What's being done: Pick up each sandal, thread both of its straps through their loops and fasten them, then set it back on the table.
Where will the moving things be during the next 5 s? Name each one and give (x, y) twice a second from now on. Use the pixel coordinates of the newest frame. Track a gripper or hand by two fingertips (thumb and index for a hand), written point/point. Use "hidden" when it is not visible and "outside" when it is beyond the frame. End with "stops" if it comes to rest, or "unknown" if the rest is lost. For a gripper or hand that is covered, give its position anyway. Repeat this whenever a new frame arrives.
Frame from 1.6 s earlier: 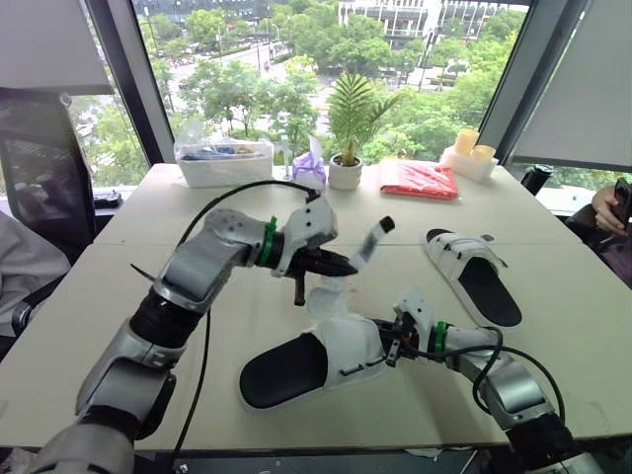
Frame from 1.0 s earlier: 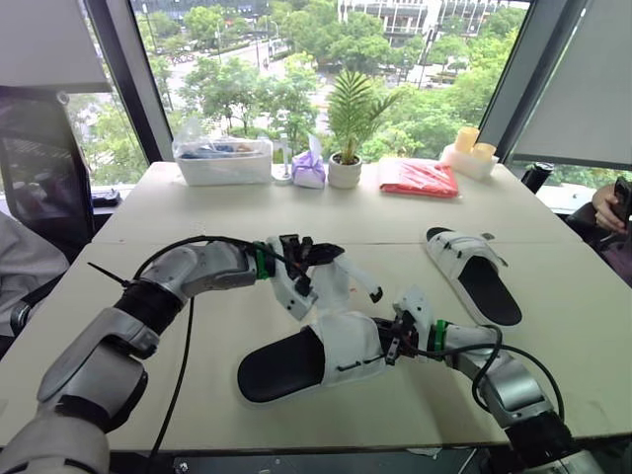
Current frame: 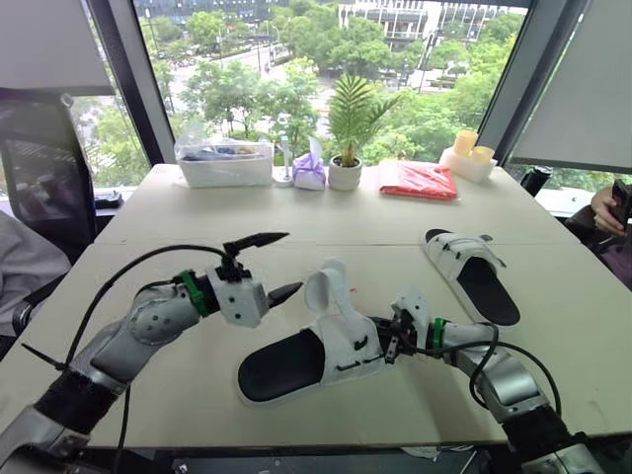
left gripper: (289, 234)/(303, 283) (318, 299)/(308, 306) (353, 327)/(336, 315) (375, 304)/(370, 304) (362, 309)/(357, 309) (361, 309)/(356, 310) (358, 312)/(354, 313) (352, 316)/(348, 317) (348, 323)/(344, 323) (350, 333)/(346, 333) (353, 345)/(349, 344)
right gripper: (357, 319)/(359, 329) (355, 318)/(357, 328) (353, 318)/(355, 328) (351, 319)/(353, 329) (350, 319)/(352, 329) (350, 319)/(352, 329) (349, 319)/(351, 329) (348, 319)/(350, 329) (345, 319)/(347, 329) stops
human hand: (615, 203)/(624, 233) (611, 204)/(620, 233) (608, 204)/(617, 233) (608, 202)/(616, 231) (607, 202)/(616, 231) (607, 202)/(617, 231) (607, 201)/(617, 231) (606, 200)/(615, 229) (604, 197)/(611, 225) stops

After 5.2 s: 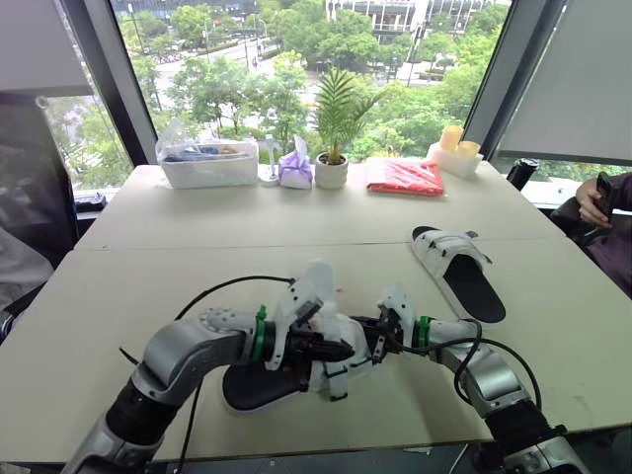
white sandal with black insole: (306, 360) (309, 359) (311, 359) (313, 348) (311, 335) (309, 339) (307, 341) stops
left gripper: (354, 354)/(351, 351) (309, 377)/(305, 373) (324, 387)/(320, 383) (325, 361)/(322, 357) (306, 345)/(304, 340) (303, 357)/(300, 353) (319, 394)/(306, 369) (326, 408)/(313, 384) (312, 414)/(308, 407) (304, 397)/(299, 392) (303, 320)/(294, 325)
right gripper: (343, 319)/(345, 329) (346, 319)/(348, 329) (347, 319)/(349, 329) (353, 320)/(354, 330) (355, 325)/(355, 334) (352, 323)/(353, 332) (350, 322)/(351, 331) stops
human hand: (600, 196)/(609, 223) (604, 198)/(612, 226) (607, 198)/(615, 227) (620, 202)/(628, 231) (624, 202)/(630, 231) (618, 200)/(627, 230) (614, 200)/(623, 229) (612, 199)/(621, 229) (608, 198)/(617, 227) stops

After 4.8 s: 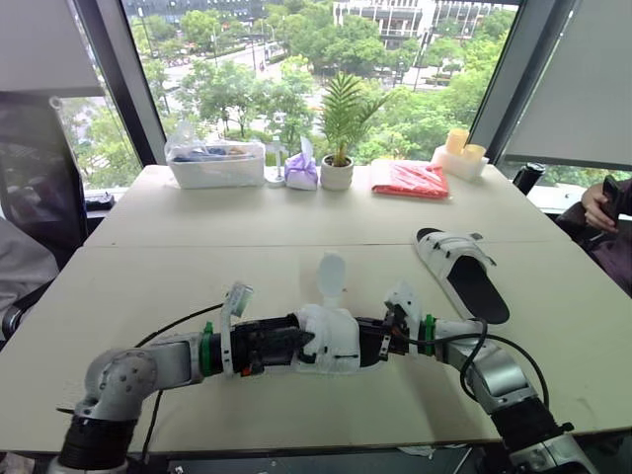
left gripper: (315, 336)/(310, 338) (284, 297)/(271, 306) (287, 307)/(267, 334) (325, 365)/(303, 405) (339, 384)/(318, 405) (338, 346)/(334, 349) (332, 329)/(330, 326) (305, 341)/(301, 339) (306, 328)/(302, 327) (307, 313)/(302, 311) (306, 293)/(296, 279)

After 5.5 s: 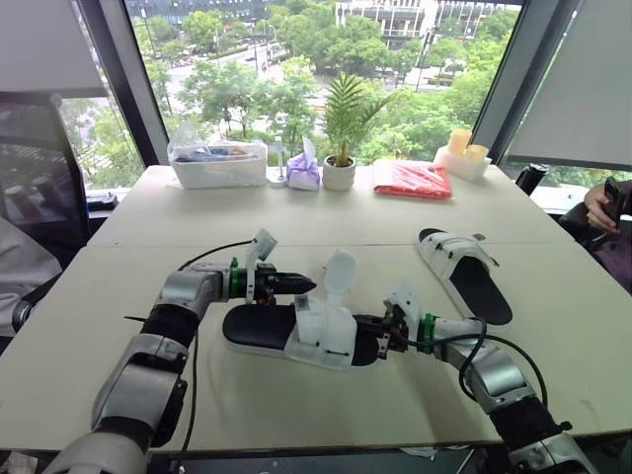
left gripper: (317, 285)/(312, 281) (323, 266)/(318, 264) (317, 259)/(308, 255) (305, 260)/(289, 251) (330, 256)/(315, 244) (354, 274)/(341, 264) (373, 250)/(367, 249) (369, 253)/(364, 249) (366, 250)/(357, 254) (364, 244)/(348, 264) (350, 233)/(337, 266)
right gripper: (350, 317)/(350, 326) (350, 317)/(350, 326) (355, 318)/(356, 327) (364, 321)/(366, 328) (375, 331)/(378, 335) (377, 334)/(380, 338) (380, 343)/(382, 346) (377, 350)/(380, 354) (373, 348)/(376, 353) (368, 340)/(371, 346) (367, 332)/(369, 340)
human hand: (607, 201)/(617, 231) (607, 201)/(616, 231) (613, 202)/(620, 231) (623, 202)/(629, 231) (620, 190)/(628, 215) (625, 182)/(630, 208) (623, 182)/(630, 207) (619, 182)/(627, 207) (621, 184)/(627, 210) (627, 187)/(630, 214) (629, 189)/(630, 215)

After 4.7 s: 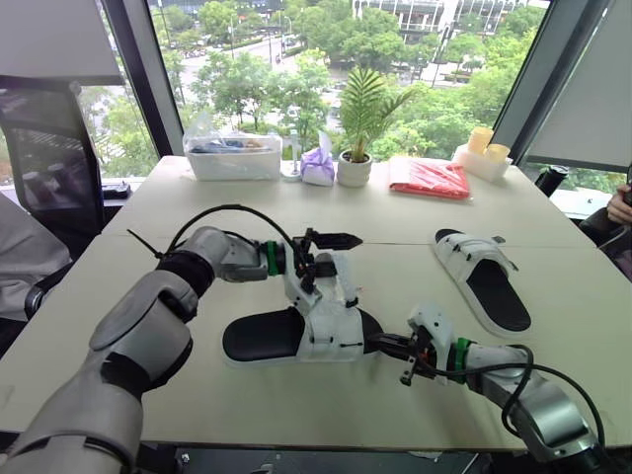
left gripper: (363, 241)/(344, 268) (341, 227)/(332, 265) (357, 263)/(339, 248) (368, 279)/(351, 261) (374, 288)/(365, 283) (365, 280)/(359, 279) (353, 268)/(348, 269) (351, 305)/(347, 305) (349, 310)/(345, 309) (349, 312)/(345, 311) (358, 314)/(354, 313)
right gripper: (366, 337)/(368, 344) (368, 329)/(369, 337) (362, 326)/(363, 333) (359, 324)/(360, 331) (358, 321)/(359, 329) stops

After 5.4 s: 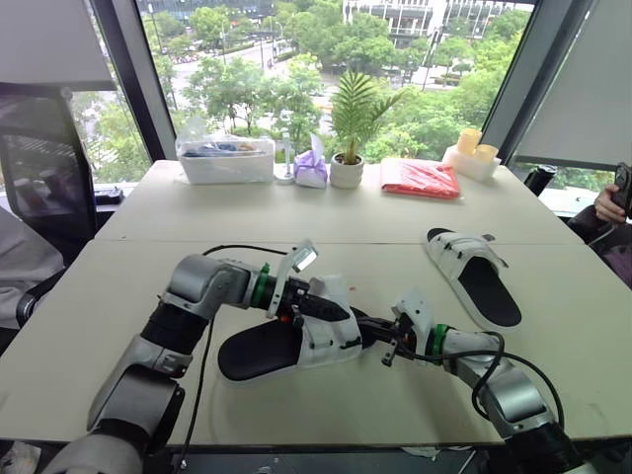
white sandal with black insole: (298, 339) (298, 339) (297, 341) (298, 341) (297, 341) (297, 342) (297, 345) (296, 346) (291, 356) (286, 365) (285, 368)
left gripper: (351, 316)/(347, 315) (344, 319)/(341, 317) (345, 327)/(342, 324) (350, 329)/(347, 325) (351, 331)/(348, 328) (351, 333)/(348, 329) (357, 337)/(355, 333) (361, 340)/(357, 337) (354, 340)/(350, 337) (346, 346)/(342, 342) (326, 338)/(323, 334)
right gripper: (355, 319)/(357, 328) (355, 319)/(357, 328) (354, 319)/(354, 328) (354, 319)/(355, 328) (354, 319)/(354, 328) (354, 319)/(354, 328) (353, 318)/(354, 327) (353, 318)/(354, 327) (349, 317)/(350, 326) (343, 317)/(344, 326) (342, 317)/(343, 326)
human hand: (618, 189)/(625, 214) (618, 188)/(625, 214) (616, 187)/(623, 212) (618, 187)/(625, 214) (619, 188)/(626, 214) (618, 188)/(625, 214) (619, 188)/(626, 214) (619, 188)/(626, 214) (613, 185)/(620, 211) (605, 181)/(612, 206) (606, 183)/(613, 208)

